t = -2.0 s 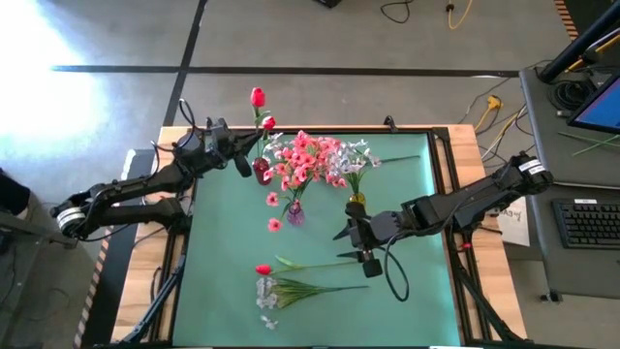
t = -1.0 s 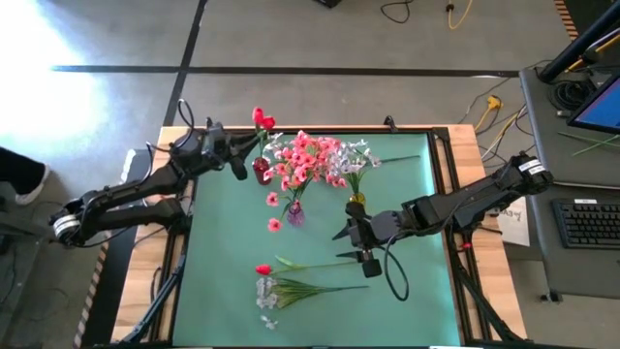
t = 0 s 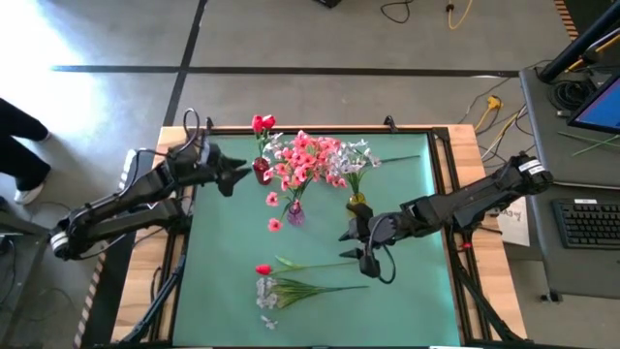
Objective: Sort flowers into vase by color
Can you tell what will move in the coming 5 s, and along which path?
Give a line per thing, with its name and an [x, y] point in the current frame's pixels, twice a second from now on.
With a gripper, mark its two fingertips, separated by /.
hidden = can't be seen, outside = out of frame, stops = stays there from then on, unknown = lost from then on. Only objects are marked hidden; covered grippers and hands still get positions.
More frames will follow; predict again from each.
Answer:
white flower bunch: [291, 293] [291, 293] [291, 293] [291, 293] [291, 293] [291, 292] [291, 290] [291, 290] [291, 287] [288, 282] [276, 288]
robot's left gripper: [246, 163]/[251, 170] [253, 181]/[255, 189] [254, 203]/[254, 213] [252, 210]/[253, 221] [251, 213]/[251, 225] stops
robot's right gripper: [340, 255]/[339, 242] [338, 262]/[337, 249] [324, 277]/[323, 263] [313, 298]/[313, 285] [313, 308]/[315, 295] [314, 303]/[317, 291] [314, 301]/[316, 291] [313, 290]/[316, 277] [315, 289]/[316, 282] [315, 291]/[315, 291] [303, 287]/[303, 286]

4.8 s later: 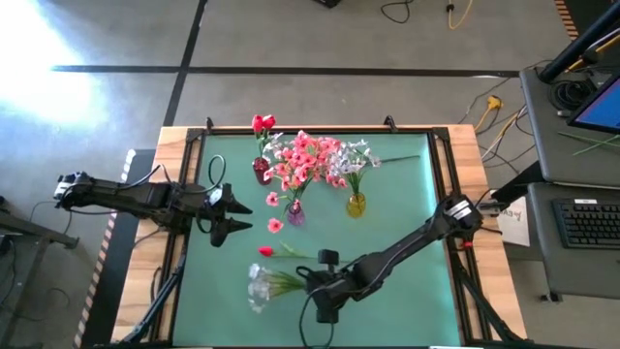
white flower bunch: [283, 286] [264, 290] [307, 249] [344, 207] [371, 170] [378, 155] [376, 159] [373, 150] [371, 152] [362, 157] [357, 161]
robot's left gripper: [251, 214]/[251, 226] [252, 214]/[251, 226] [253, 213]/[253, 225] [254, 209]/[254, 221] [257, 206]/[257, 218] [258, 202]/[259, 214] [258, 197]/[259, 209] [258, 192]/[260, 205] stops
robot's right gripper: [312, 291]/[312, 290] [294, 287]/[294, 286] [301, 259]/[301, 258] [342, 211]/[342, 210] [364, 184]/[364, 183] [369, 170]/[369, 170] [368, 175]/[368, 174] [367, 169]/[367, 169] [365, 171]/[365, 171] [361, 174]/[361, 173] [357, 176]/[357, 176]

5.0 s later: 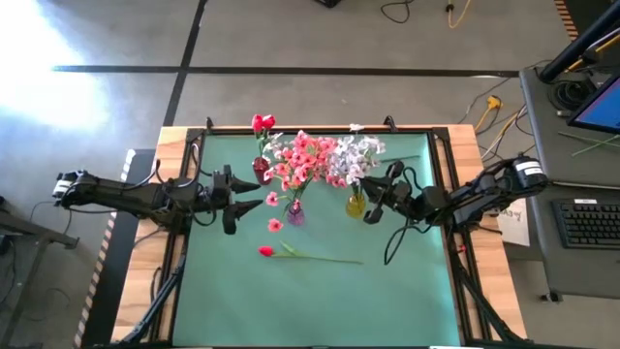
white flower bunch: [357, 161] [358, 164] [358, 168] [358, 172] [361, 179] [368, 188] [372, 195] stops
robot's left gripper: [260, 188]/[262, 201] [261, 189]/[263, 202] [263, 190]/[265, 203] [263, 190]/[265, 203] [263, 190]/[265, 203] [263, 191]/[265, 204] [263, 191]/[265, 204] [262, 191]/[265, 204] [260, 202]/[261, 214] [254, 221]/[254, 232] [254, 227]/[254, 239]
robot's right gripper: [357, 176]/[357, 176] [356, 178]/[358, 174] [354, 180]/[359, 172] [351, 184]/[359, 171] [349, 188]/[359, 173] [355, 193]/[363, 180] [360, 202]/[367, 192] [369, 206]/[378, 195] [383, 229]/[392, 220] [383, 263]/[390, 250] [353, 280]/[355, 264]

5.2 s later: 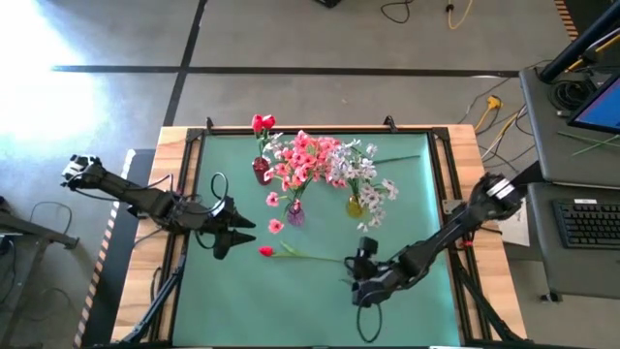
red tulip: [298, 255] [298, 255] [298, 255] [301, 260] [297, 264] [291, 269] [284, 273] [277, 269] [272, 264] [270, 260] [264, 248]
robot's left gripper: [255, 227]/[255, 239] [255, 227]/[255, 239] [257, 228]/[258, 239] [266, 214]/[266, 225] [262, 236]/[256, 252] [266, 246]/[260, 264] [281, 256]/[275, 275] [288, 263]/[284, 278] [283, 266]/[283, 266] [281, 264]/[281, 264] [272, 251]/[272, 251]
robot's right gripper: [342, 280]/[344, 264] [312, 270]/[314, 256] [303, 263]/[305, 256] [306, 264]/[306, 264] [319, 273]/[319, 273] [311, 291]/[311, 291] [301, 272]/[301, 272] [288, 272]/[288, 272] [287, 269]/[287, 269] [288, 270]/[288, 267] [294, 274]/[292, 258]

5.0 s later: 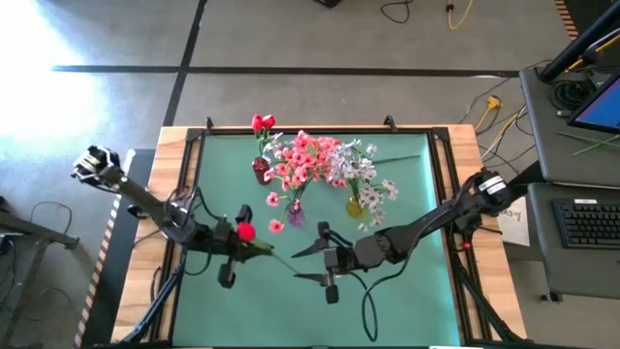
red tulip: [260, 142] [260, 142] [260, 142] [260, 142] [262, 142] [253, 141] [252, 141] [252, 144] [251, 148] [252, 151] [255, 153]
red tulip: [264, 248] [245, 200] [241, 157] [239, 126] [239, 127] [243, 129] [251, 133] [252, 136] stops
robot's left gripper: [272, 251]/[272, 251] [251, 199]/[251, 199] [245, 155]/[245, 155] [244, 125]/[244, 125] [243, 129]/[243, 129] [245, 130]/[245, 130] [254, 132]/[254, 132] [255, 133]/[258, 136] [245, 133]/[253, 145] [233, 131]/[243, 143] [217, 144]/[225, 155]
robot's right gripper: [294, 274]/[292, 258] [307, 272]/[305, 256] [309, 271]/[307, 255] [312, 268]/[310, 253] [307, 245]/[306, 231] [306, 240]/[306, 226] [307, 240]/[307, 225] [307, 240]/[307, 225] [309, 243]/[309, 228] [320, 245]/[318, 230] [331, 224]/[328, 207]

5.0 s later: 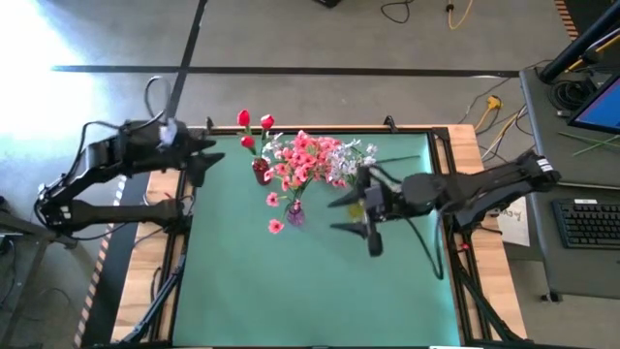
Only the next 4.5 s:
pink flower bunch: [351, 165] [351, 165] [351, 165] [351, 165] [351, 165] [351, 165] [351, 165] [350, 162] [350, 150] [352, 139]
robot's left gripper: [217, 144]/[225, 155] [226, 164]/[230, 176] [238, 207]/[234, 221] [242, 215]/[237, 229] [242, 214]/[238, 228] [242, 215]/[239, 228] [242, 214]/[239, 228] [242, 211]/[240, 225] [243, 201]/[243, 214] [243, 201]/[243, 214]
robot's right gripper: [331, 224]/[328, 207] [337, 153]/[342, 137] [351, 111]/[360, 100] [366, 101]/[375, 96] [377, 124]/[386, 121] [380, 155]/[386, 149] [374, 165]/[377, 158] [369, 168]/[371, 161] [370, 162]/[370, 162] [370, 136]/[370, 136]

